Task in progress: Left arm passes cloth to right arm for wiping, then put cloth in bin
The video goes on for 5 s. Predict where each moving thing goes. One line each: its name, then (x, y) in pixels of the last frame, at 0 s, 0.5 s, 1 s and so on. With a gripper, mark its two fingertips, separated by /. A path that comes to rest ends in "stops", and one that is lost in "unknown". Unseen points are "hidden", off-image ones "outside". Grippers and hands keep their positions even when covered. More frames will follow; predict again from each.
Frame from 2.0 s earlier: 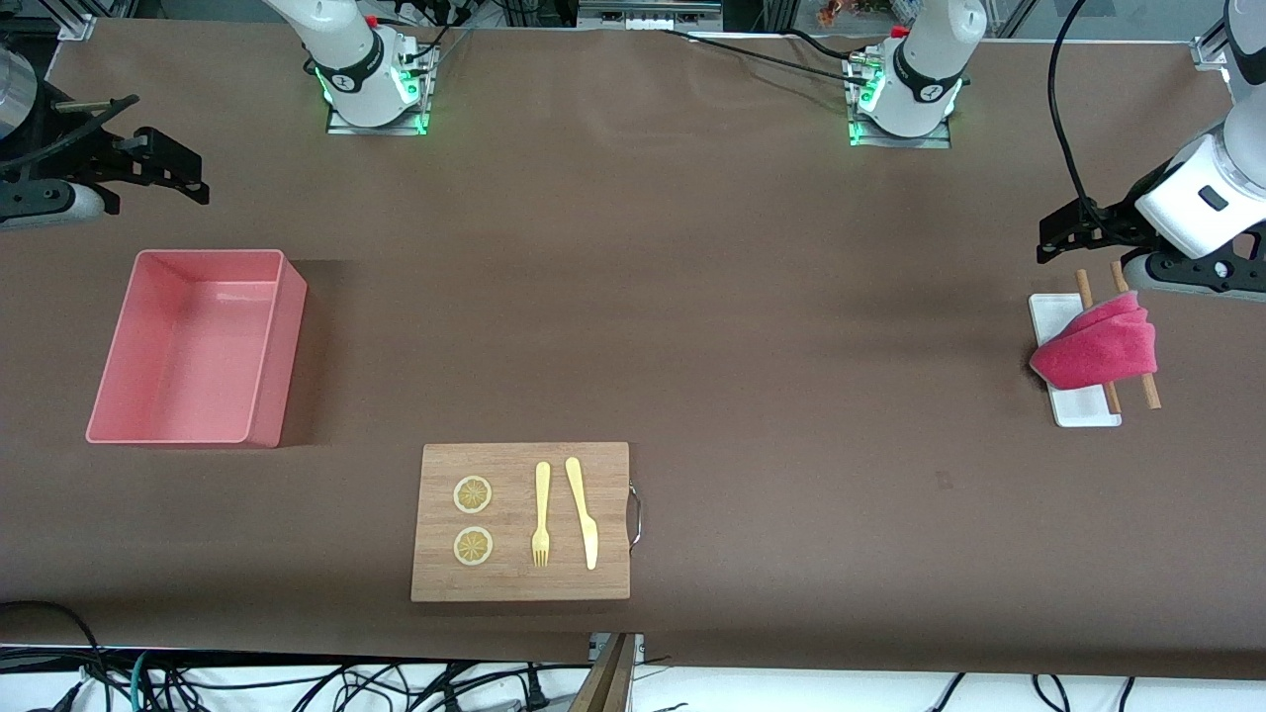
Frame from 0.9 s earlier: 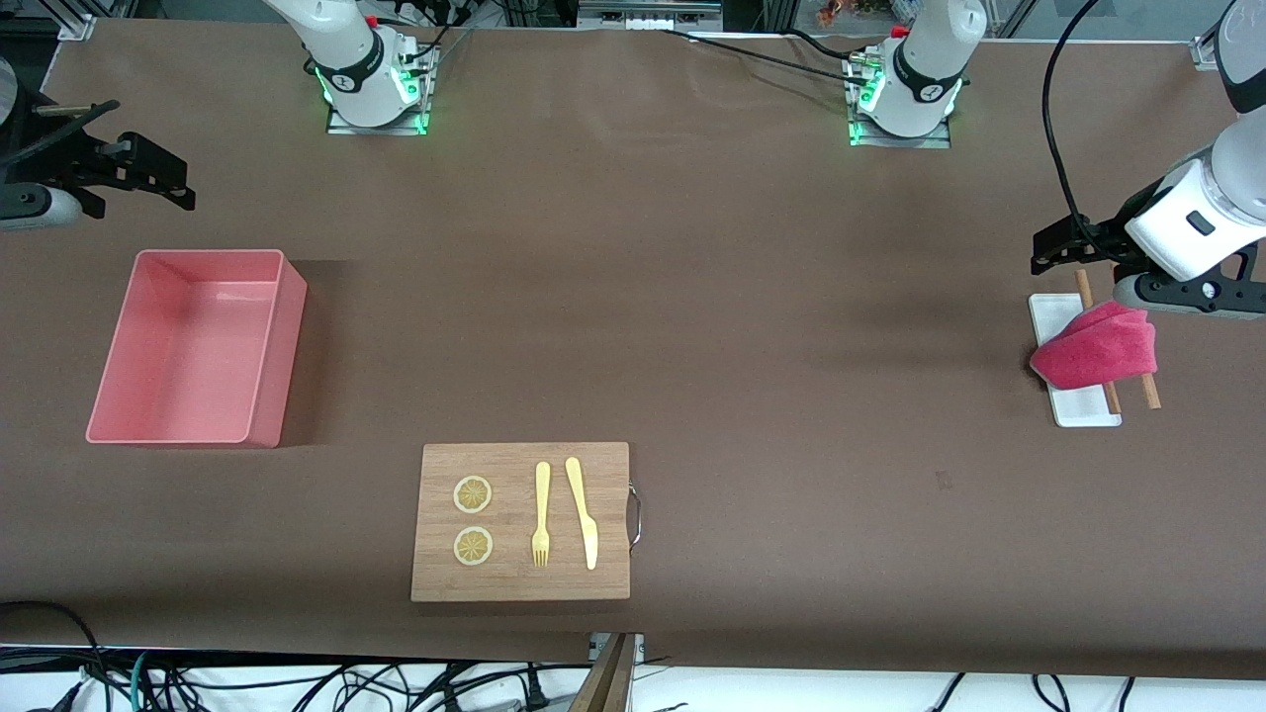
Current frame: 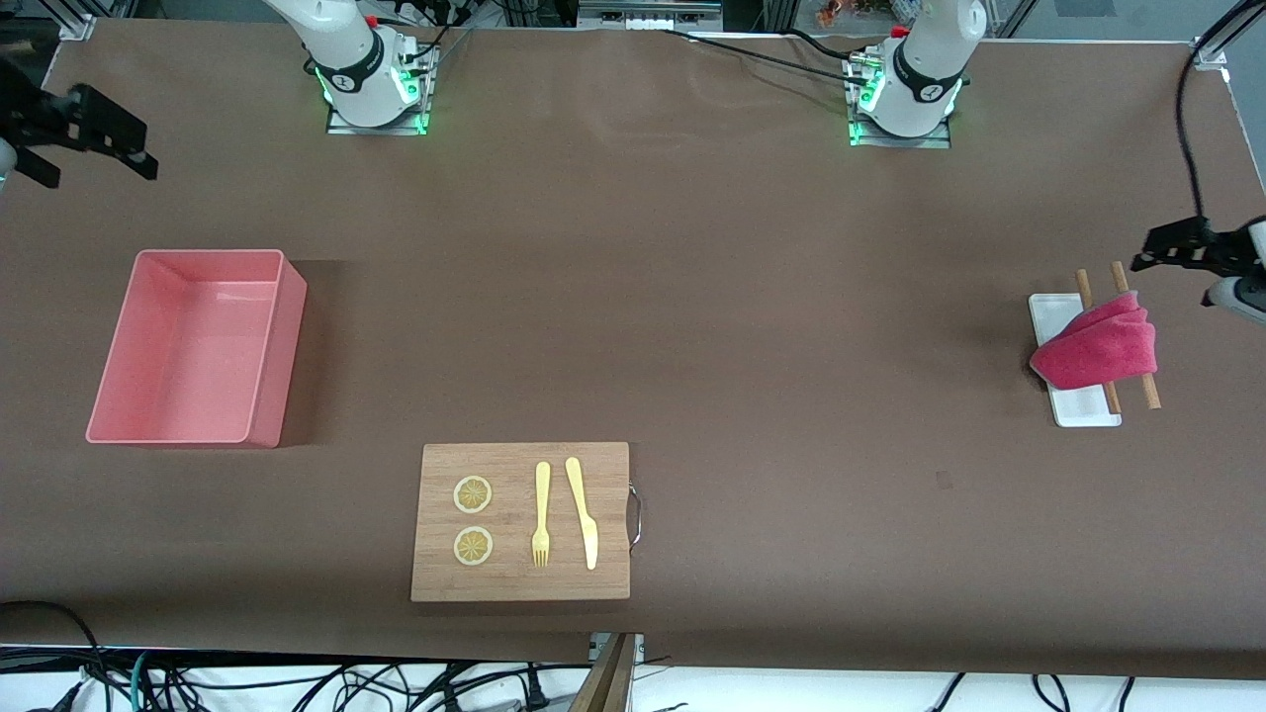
pink cloth: (1098, 346) (1098, 346) (1099, 346) (1099, 346) (1083, 344) (1029, 337) (976, 329) (826, 335) (659, 318) (626, 288) (618, 302)
robot's left gripper: (1136, 265)/(1203, 296) (1205, 275)/(1246, 322) (1158, 295)/(1179, 346) (1123, 320)/(1133, 356) (1162, 348)/(1162, 349) (1196, 315)/(1196, 316) (1051, 295)/(1051, 297) (858, 273)/(858, 275) (670, 237)/(670, 239) (609, 218)/(610, 220) (591, 222)/(591, 224)
robot's right gripper: (63, 181)/(152, 173) outside/(94, 65) (80, 154)/(172, 138) (175, 247)/(244, 196) (265, 303)/(304, 238) (325, 336)/(341, 268) (415, 328)/(413, 261) (489, 302)/(482, 234) (565, 300)/(567, 229) (588, 302)/(595, 230) (578, 318)/(590, 247)

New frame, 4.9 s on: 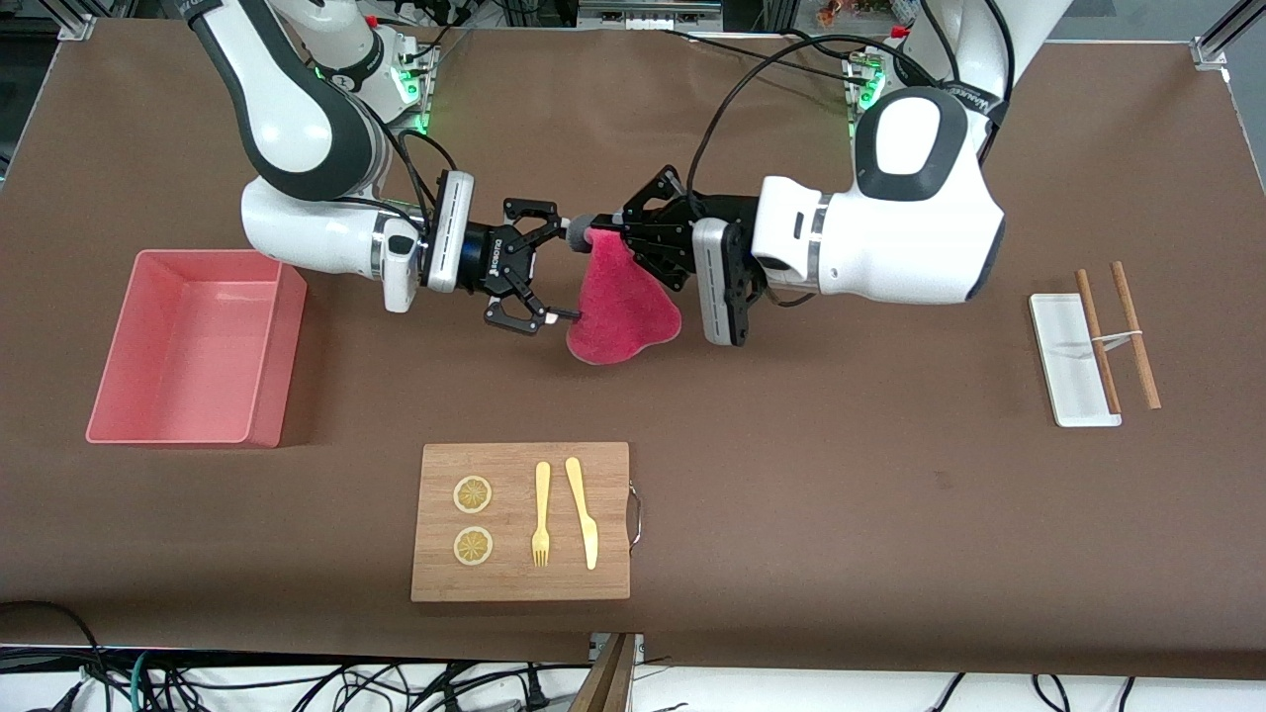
pink cloth: (619, 303) (612, 297) (613, 299) (616, 299) (609, 303) (580, 310) (538, 328) (416, 289) (297, 267) (236, 276) (200, 291)
robot's left gripper: (596, 223)/(597, 225) (589, 224)/(590, 226) (590, 226)/(591, 228) (593, 229)/(593, 231) (593, 229)/(593, 231) (592, 226)/(594, 234) (618, 218)/(637, 277) (743, 314)/(779, 375) (867, 383)/(913, 435) (939, 394)/(998, 441) (980, 347)/(1057, 363)
robot's right gripper: (582, 313)/(592, 241) (562, 349)/(577, 279) (606, 333)/(616, 272) (617, 312)/(618, 305) (613, 313)/(613, 312) (581, 320)/(582, 318) (519, 304)/(520, 302) (387, 282)/(388, 280) (266, 263)/(267, 261) (198, 240)/(199, 239) (175, 258)/(177, 257)

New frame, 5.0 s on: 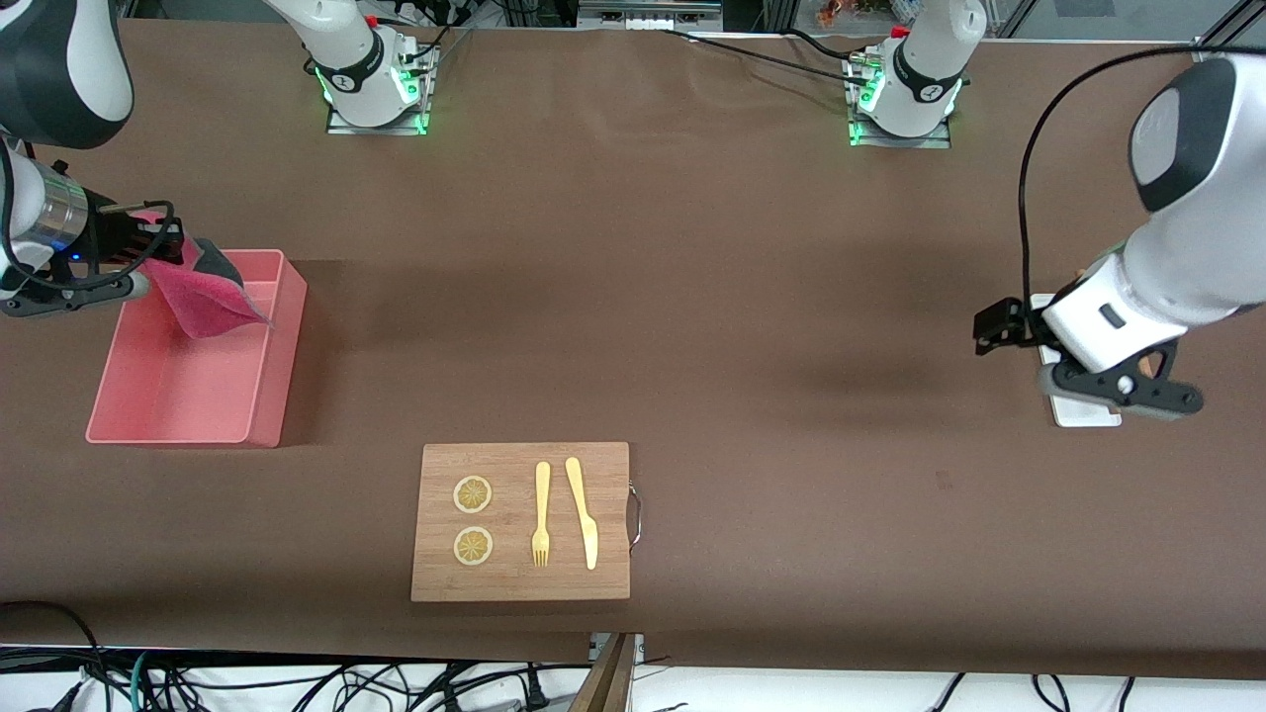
pink cloth: (200, 291) (243, 320) (311, 374) (331, 387) (403, 376) (482, 365) (561, 355) (544, 356) (445, 368) (346, 379) (262, 367)
robot's left gripper: (980, 347)/(1057, 363) (1057, 261)/(1137, 259) (1059, 253)/(1138, 251) (1042, 252)/(1122, 252) stops
robot's right gripper: (175, 258)/(177, 257) (221, 295)/(222, 295) (284, 346)/(286, 346) (321, 372)/(322, 372) (416, 358)/(417, 358) (520, 336)/(521, 336) (609, 315)/(610, 315) (529, 356)/(530, 356) (405, 381)/(406, 381) (306, 388)/(307, 388) (226, 326)/(228, 325)

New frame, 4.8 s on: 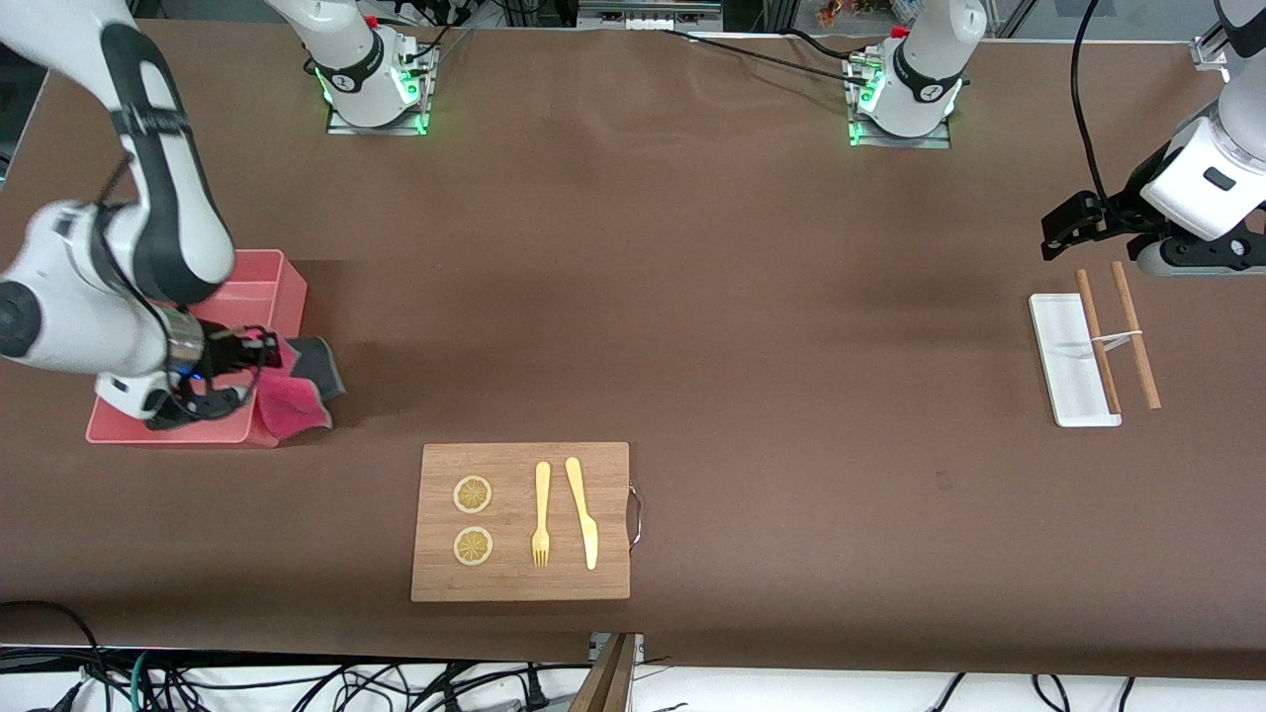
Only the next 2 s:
pink cloth: (293, 386) (226, 345) (188, 320) (241, 348) (241, 348)
robot's right gripper: (276, 363)/(277, 363) (168, 298)/(170, 297) (143, 286)/(152, 285) (94, 290)/(153, 282) (77, 262)/(153, 252)

